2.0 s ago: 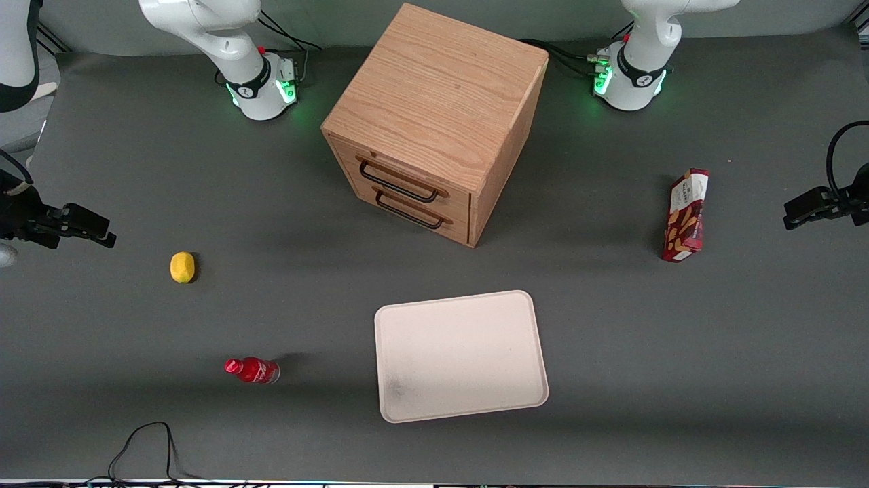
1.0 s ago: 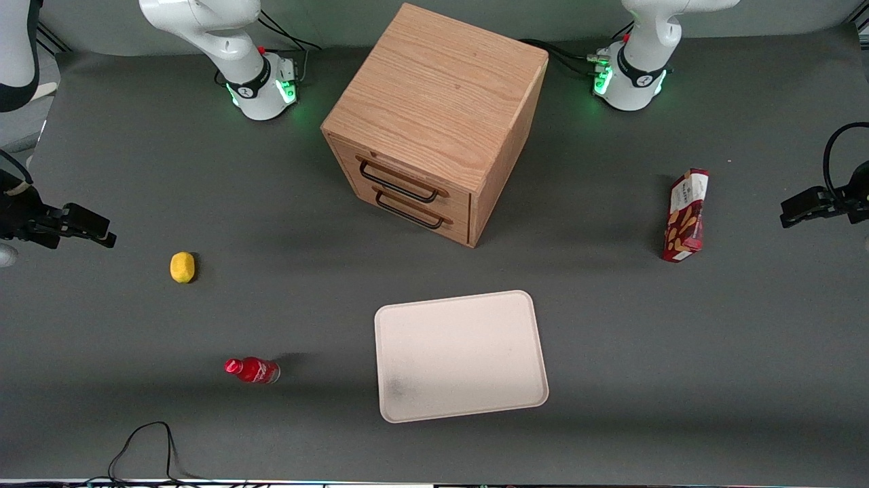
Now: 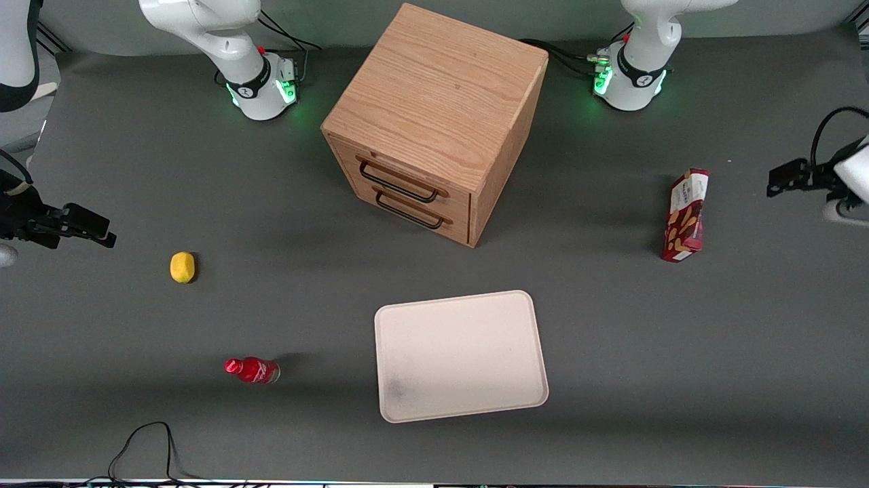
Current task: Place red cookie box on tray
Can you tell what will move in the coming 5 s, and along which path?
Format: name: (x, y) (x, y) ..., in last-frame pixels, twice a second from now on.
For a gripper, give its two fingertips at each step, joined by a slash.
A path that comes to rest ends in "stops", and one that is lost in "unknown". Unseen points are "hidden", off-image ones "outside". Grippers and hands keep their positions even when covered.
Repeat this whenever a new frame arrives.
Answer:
red cookie box: (686, 216) (686, 216) (686, 216) (686, 216) (686, 216) (686, 216) (687, 216) (703, 211) (755, 196) (817, 194) (816, 223)
gripper: (771, 190)/(827, 198) (776, 152)/(833, 161) (748, 180)/(800, 191) (715, 210)/(758, 220) (689, 208)/(728, 217) (677, 211)/(712, 219) (685, 216)/(696, 219) (693, 217)/(694, 217) (758, 199)/(760, 199) (843, 187)/(846, 188) (811, 232)/(814, 233)

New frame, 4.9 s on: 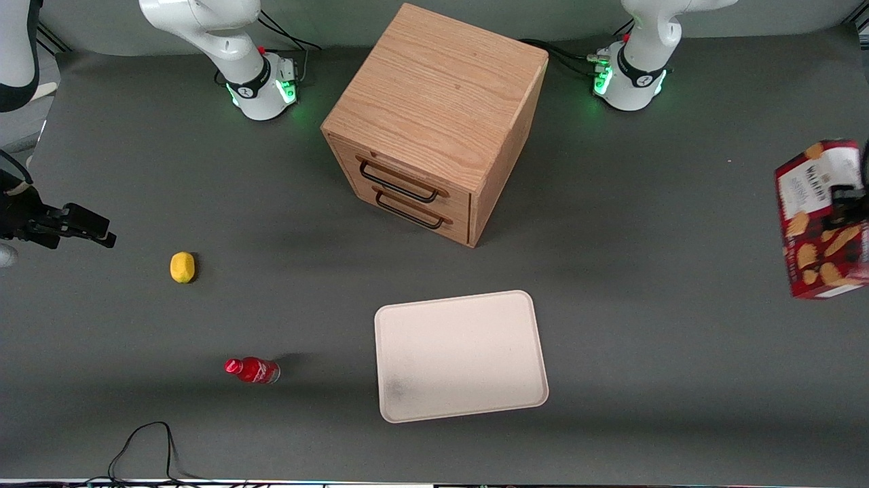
red cookie box: (827, 218) (717, 262) (607, 305) (529, 335) (523, 335) stops
gripper: (824, 226)/(827, 226) (661, 300)/(664, 300) (563, 331)/(565, 331) (536, 341)/(538, 340) (524, 339)/(526, 338) (518, 342)/(529, 341) (507, 346)/(546, 340) (537, 343)/(579, 336) (606, 326)/(655, 318) (712, 283)/(766, 277) (774, 226)/(833, 225)

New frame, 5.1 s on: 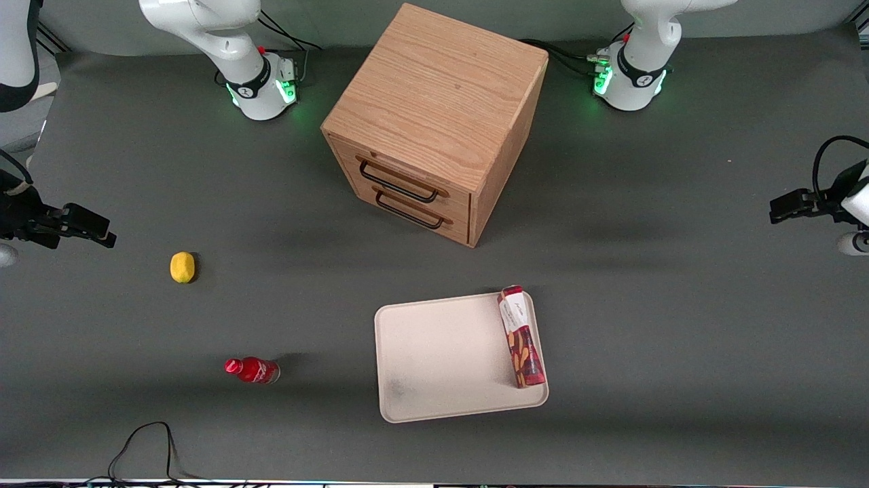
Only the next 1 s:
gripper: (774, 219)/(832, 217) (785, 206)/(842, 202) (795, 190)/(854, 183)

